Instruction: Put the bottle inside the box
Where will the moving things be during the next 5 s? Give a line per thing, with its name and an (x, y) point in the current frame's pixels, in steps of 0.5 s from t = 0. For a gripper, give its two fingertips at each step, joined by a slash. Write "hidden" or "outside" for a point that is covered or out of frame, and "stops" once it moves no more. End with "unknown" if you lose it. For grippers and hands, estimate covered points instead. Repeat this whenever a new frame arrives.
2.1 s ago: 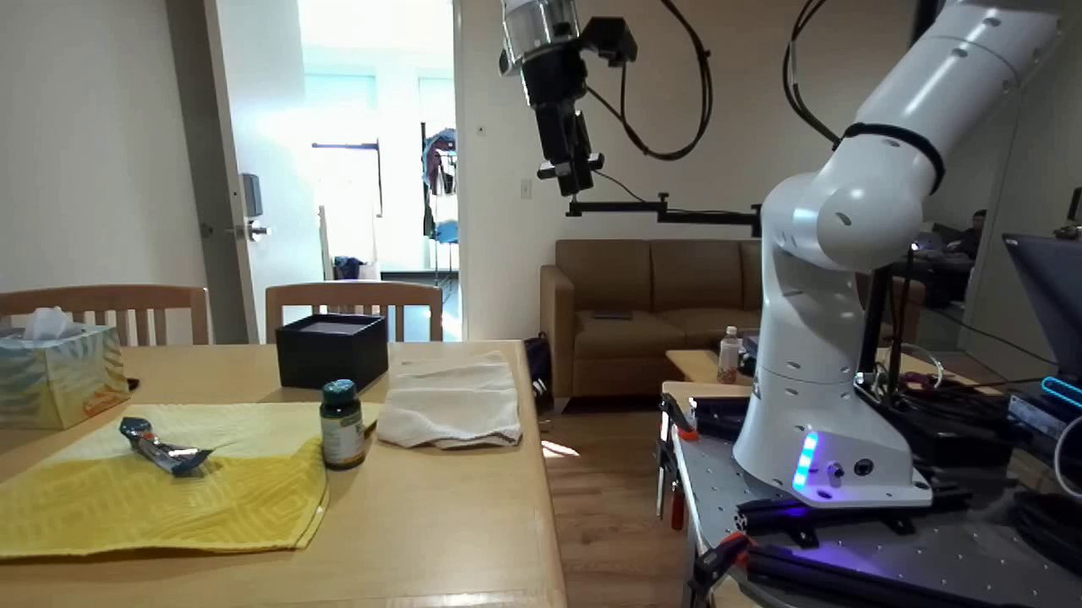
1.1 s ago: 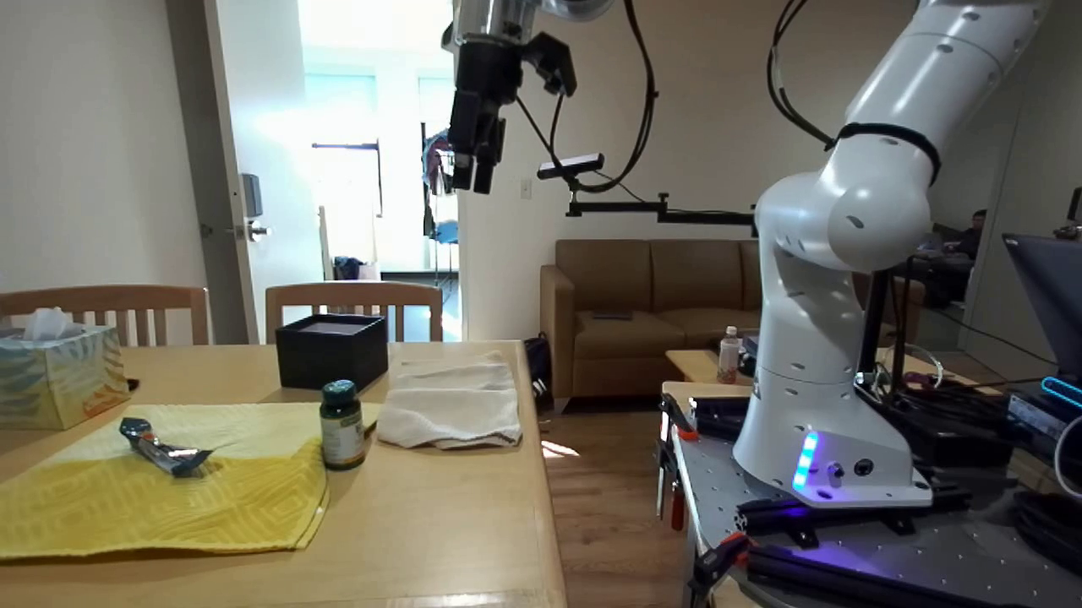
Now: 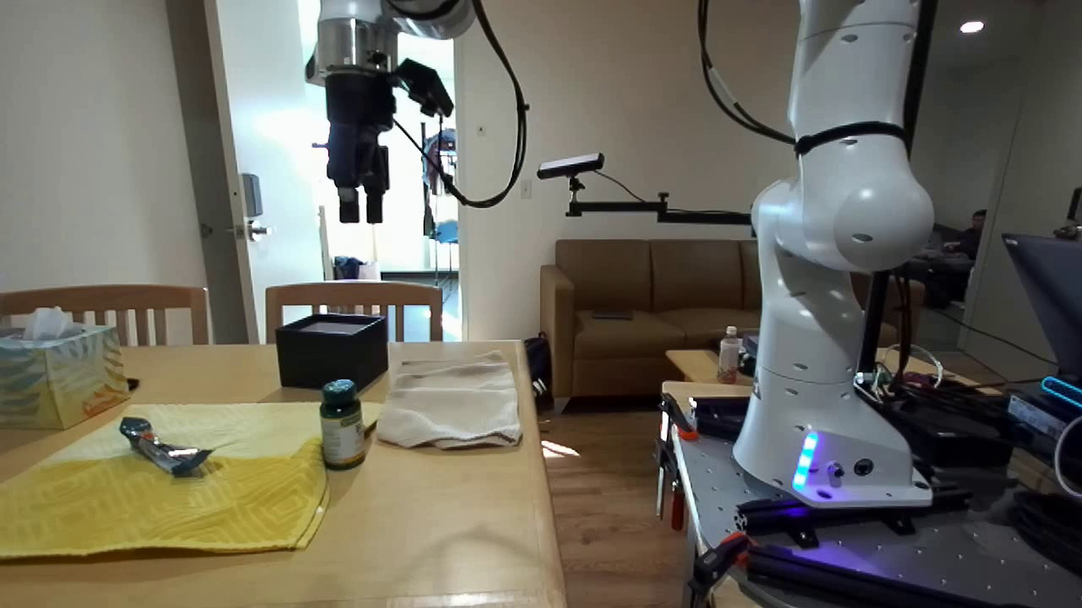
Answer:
gripper: (375, 223)/(351, 223) (361, 268)/(332, 272) (367, 292)/(339, 298) (369, 316)/(343, 324) (373, 329)/(348, 338) (362, 363)/(339, 382) (342, 371)/(318, 391) (345, 378)/(314, 402) (349, 374)/(314, 398) (365, 395)/(340, 416) (364, 397)/(341, 416)

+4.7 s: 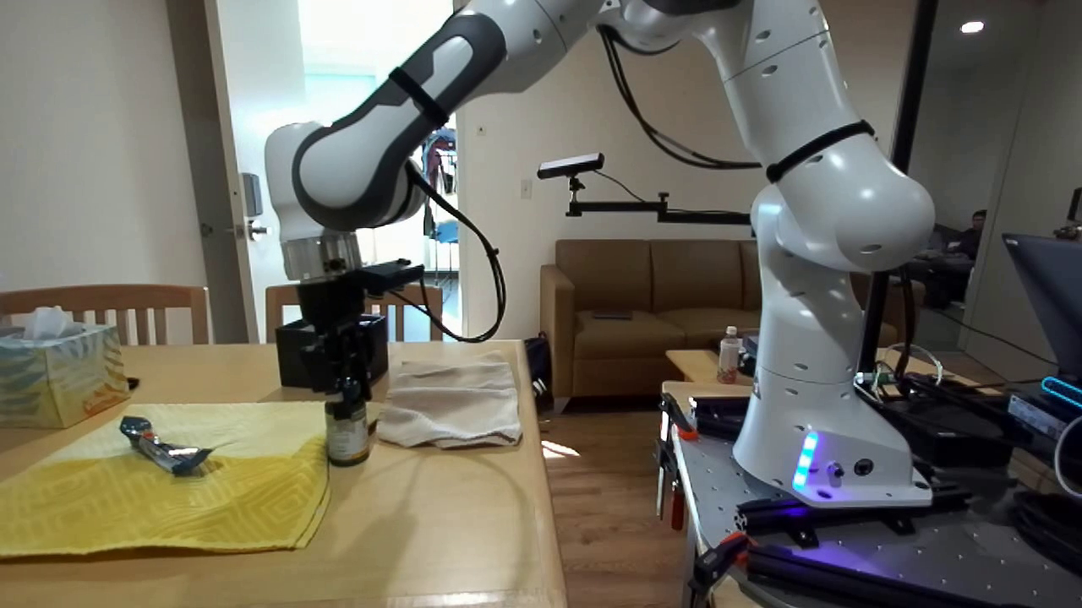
dark green pill bottle: (347, 424) (348, 422) (348, 420) (346, 398) (352, 345) (343, 289) (333, 262) (333, 269) (337, 283) (337, 298) (338, 313)
gripper: (364, 400)/(344, 417) (364, 395)/(340, 415) (362, 399)/(343, 414) (359, 376)/(340, 390) (367, 323)/(348, 331) (361, 263)/(340, 265) (347, 241)/(324, 240) (347, 252)/(324, 252) (354, 267)/(332, 268) (353, 292)/(331, 294) (353, 308)/(331, 311)

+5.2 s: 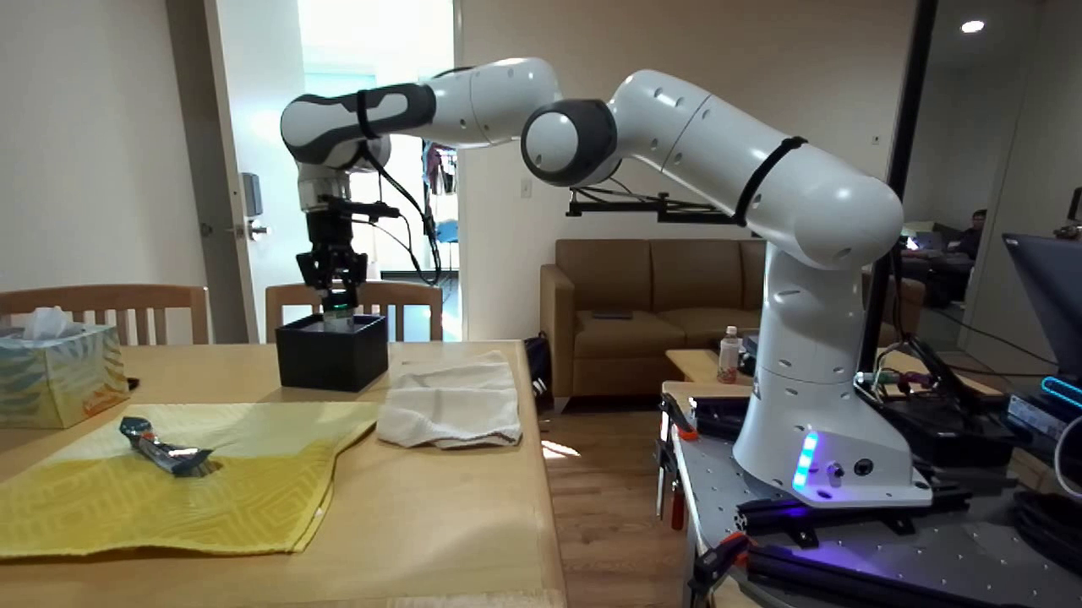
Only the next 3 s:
dark green pill bottle: (338, 319) (332, 333) (327, 347) (318, 357) stops
gripper: (353, 309)/(331, 311) (349, 341)/(328, 345) (345, 342)/(318, 348) (343, 337)/(304, 344) (321, 308)/(280, 311) (323, 273)/(283, 272) (348, 291)/(315, 289)

